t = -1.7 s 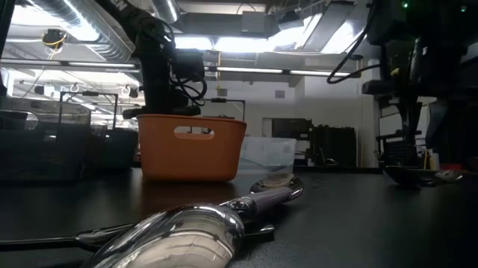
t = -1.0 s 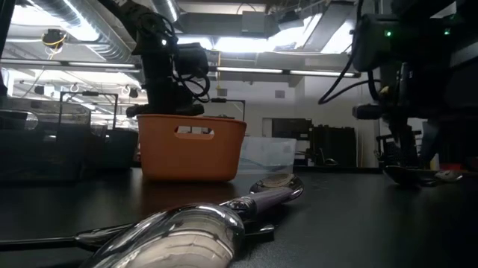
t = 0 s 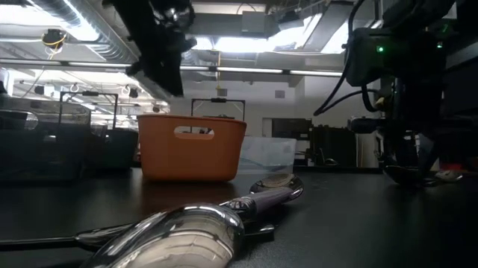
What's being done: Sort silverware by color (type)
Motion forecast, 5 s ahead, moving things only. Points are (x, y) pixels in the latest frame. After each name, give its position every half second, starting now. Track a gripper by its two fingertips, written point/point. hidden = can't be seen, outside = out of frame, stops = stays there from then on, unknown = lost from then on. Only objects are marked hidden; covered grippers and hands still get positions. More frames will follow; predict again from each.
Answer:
silver spoon with pale handle: (409, 176) (411, 176) (413, 176) (403, 163) (362, 127) (302, 100) (263, 107) (259, 132) (257, 151) stops
red-handled spoon: (415, 173) (410, 173) (401, 173) (383, 173) (369, 172) stops
robot's left gripper: (178, 96)/(181, 95) (173, 56)/(176, 55) (171, 49)/(174, 47) (171, 49)/(174, 48) (166, 52)/(169, 51) stops
robot's right gripper: (400, 178)/(416, 179) (404, 185)/(419, 185) (407, 185)/(408, 186) (396, 176)/(396, 176) (359, 138)/(359, 138) (302, 98)/(302, 98) (266, 103)/(266, 103) (256, 130)/(256, 130) (255, 146)/(255, 146) stops

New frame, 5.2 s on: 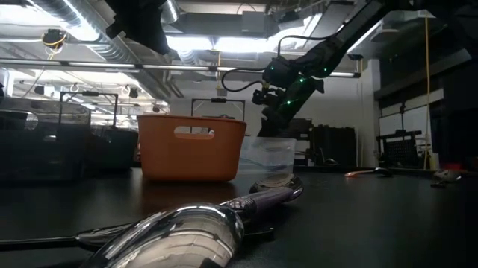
silver spoon with pale handle: (257, 154) (259, 165) stops
robot's right gripper: (255, 145)/(255, 145) (251, 143)/(253, 143) (252, 129)/(254, 129) (287, 114)/(288, 114) (332, 141)/(332, 141) (358, 155)/(358, 156) (378, 169)/(374, 168) (376, 172)/(372, 170) (374, 172)/(370, 170) (363, 169)/(359, 167) (366, 173)/(360, 171)

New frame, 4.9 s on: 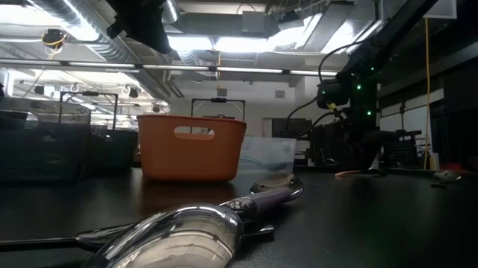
red-handled spoon: (361, 173) (361, 173) (353, 155) (327, 130) (283, 77) (271, 46) (269, 34) (269, 24) stops
robot's left gripper: (168, 53)/(171, 51) (168, 53)/(171, 51) (168, 53)/(171, 51) (169, 52)/(172, 50) (191, 35)/(194, 33) (242, 31)/(244, 28) (257, 7)/(256, 3) outside outside outside outside
robot's right gripper: (364, 171)/(359, 169) (367, 176)/(364, 175) (366, 171)/(366, 171) (332, 131)/(332, 131) (279, 80)/(279, 81) (263, 42)/(262, 42) (261, 20)/(261, 20) outside (260, 3)/(260, 3) stops

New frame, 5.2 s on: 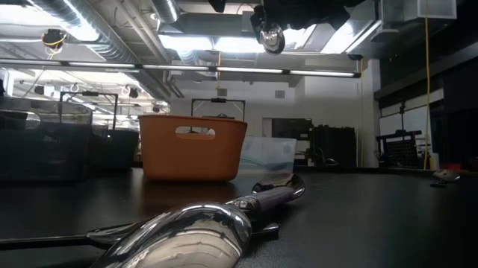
red-handled spoon: (268, 25) (240, 33) (165, 54) (125, 87) (104, 128) (101, 136) (101, 139) hidden hidden hidden hidden
robot's left gripper: outside outside (169, 36)/(169, 36) (127, 72)/(127, 72) (107, 124)/(107, 124) (100, 131)/(101, 131) (99, 131)/(102, 131) (97, 131)/(104, 131) (100, 130)/(107, 130) (140, 110)/(145, 108) (144, 108)/(149, 106)
robot's right gripper: (263, 4)/(257, 9) (264, 46)/(259, 51) (296, 84)/(293, 85) (289, 78)/(286, 79) (289, 77)/(286, 79) (289, 77)/(286, 79) (289, 77)/(286, 79) (290, 77)/(287, 80) (309, 87)/(309, 91) (356, 104)/(357, 106) (434, 149)/(425, 147)

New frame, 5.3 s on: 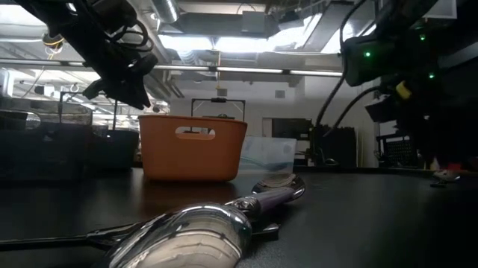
slim dark metal spoon: (445, 178) (445, 178) (445, 178) (445, 178) (445, 179) (400, 171) (324, 133) (270, 97) (267, 79) (270, 72) (277, 86)
robot's left gripper: (144, 108)/(149, 106) (144, 108)/(149, 106) (144, 108)/(149, 106) (144, 108)/(149, 106) (144, 108)/(149, 106) (145, 108)/(150, 106) (151, 104)/(156, 102) (171, 83)/(175, 79) (181, 59)/(184, 51) (192, 44)/(195, 34) (228, 69)/(230, 59)
robot's right gripper: (443, 165)/(431, 163) (445, 163)/(431, 161) (469, 179)/(452, 176) (455, 185)/(438, 182) (450, 186)/(448, 185) (409, 177)/(409, 177) (306, 135)/(306, 135) (268, 95)/(268, 95) (265, 89)/(265, 89) (268, 81)/(268, 81) (280, 98)/(280, 98)

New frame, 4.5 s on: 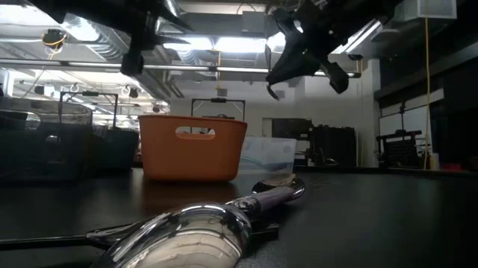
slim dark metal spoon: (270, 72) (277, 86) (285, 100) (286, 93) (279, 90) (278, 90) (278, 90) (278, 92) (278, 93) (277, 91) (254, 84)
robot's left gripper: (192, 44)/(195, 34) (228, 69)/(230, 59) (269, 80)/(272, 69) (278, 87)/(282, 77) (275, 92)/(280, 82) (276, 92)/(280, 82) (276, 91)/(280, 82) (277, 89)/(277, 88) (277, 88)/(277, 88) (276, 90)/(276, 90) (258, 91)/(258, 91)
robot's right gripper: (268, 81)/(268, 81) (280, 98)/(280, 98) (284, 109)/(284, 109) (285, 103)/(285, 103) (279, 98)/(279, 98) (277, 97)/(277, 97) (277, 97)/(277, 97) (277, 97)/(277, 97) (277, 98)/(277, 97) (279, 97)/(273, 89) (284, 69)/(280, 62)

